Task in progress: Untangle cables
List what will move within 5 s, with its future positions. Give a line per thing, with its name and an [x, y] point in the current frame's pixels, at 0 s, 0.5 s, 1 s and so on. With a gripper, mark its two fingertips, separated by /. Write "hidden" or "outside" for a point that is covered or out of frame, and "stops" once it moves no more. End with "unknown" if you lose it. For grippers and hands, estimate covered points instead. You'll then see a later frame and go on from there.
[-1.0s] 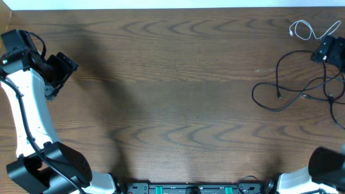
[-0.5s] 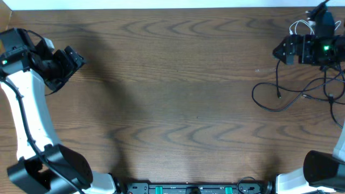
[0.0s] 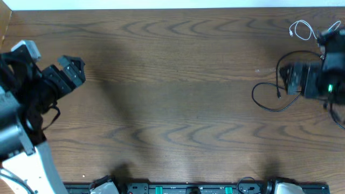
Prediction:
robot's left gripper: [54, 77]/[81, 61] [57, 83]/[84, 67] [57, 82]/[84, 66] [57, 82]/[84, 66] [57, 82]/[84, 66] [57, 82]/[84, 66] [57, 82]/[84, 66] [57, 82]/[84, 66] [57, 82]/[84, 66] [57, 82]/[84, 66] [64, 91]/[95, 79]
robot's right gripper: [281, 72]/[317, 70] [271, 104]/[305, 101] [272, 103]/[305, 104] [272, 105]/[303, 110] [274, 98]/[307, 101] [259, 105]/[290, 102] [257, 106]/[286, 103] [255, 109]/[284, 107] stops

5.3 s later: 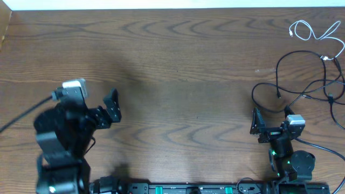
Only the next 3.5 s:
robot's left gripper: [79, 92]/[111, 87] [96, 97]/[128, 101] [106, 106]/[135, 113] stops

